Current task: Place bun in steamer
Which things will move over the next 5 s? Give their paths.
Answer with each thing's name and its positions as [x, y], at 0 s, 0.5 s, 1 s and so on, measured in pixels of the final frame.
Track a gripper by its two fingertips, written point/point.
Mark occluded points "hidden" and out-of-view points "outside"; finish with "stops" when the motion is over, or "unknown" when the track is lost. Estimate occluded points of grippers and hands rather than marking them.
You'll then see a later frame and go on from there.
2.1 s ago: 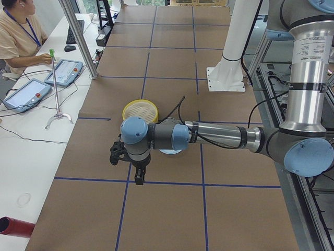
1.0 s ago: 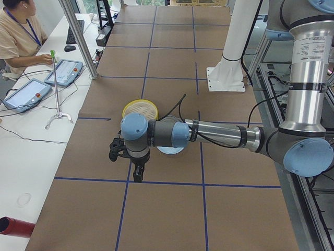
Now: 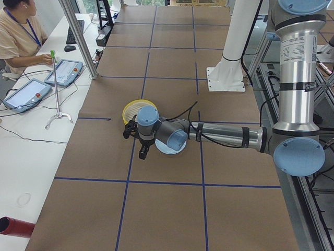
small white bun: hidden hidden [172, 143] [172, 143] [171, 142] [171, 142] [171, 141] [168, 138] [158, 126] [148, 115] [143, 111]
robot's left gripper: [144, 157]/[150, 142] [158, 150]/[162, 136] [163, 149]/[167, 136] [167, 148]/[171, 136] [168, 149]/[172, 138] [169, 148]/[172, 140] [169, 147]/[172, 140] [169, 144]/[171, 139] [160, 126]/[161, 121] [146, 113]/[147, 108] [140, 115]/[140, 111]

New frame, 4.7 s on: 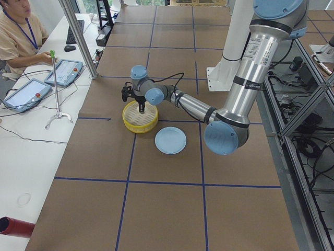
robot's left gripper: [142, 114]/[143, 109] [140, 117]/[140, 112] [142, 117]/[142, 113] [143, 118]/[143, 113] [137, 118]/[137, 106] [131, 132]/[133, 118] [133, 169]/[138, 152] [137, 184]/[142, 166] [139, 183]/[143, 163] [149, 190]/[151, 170] [147, 186]/[150, 166]

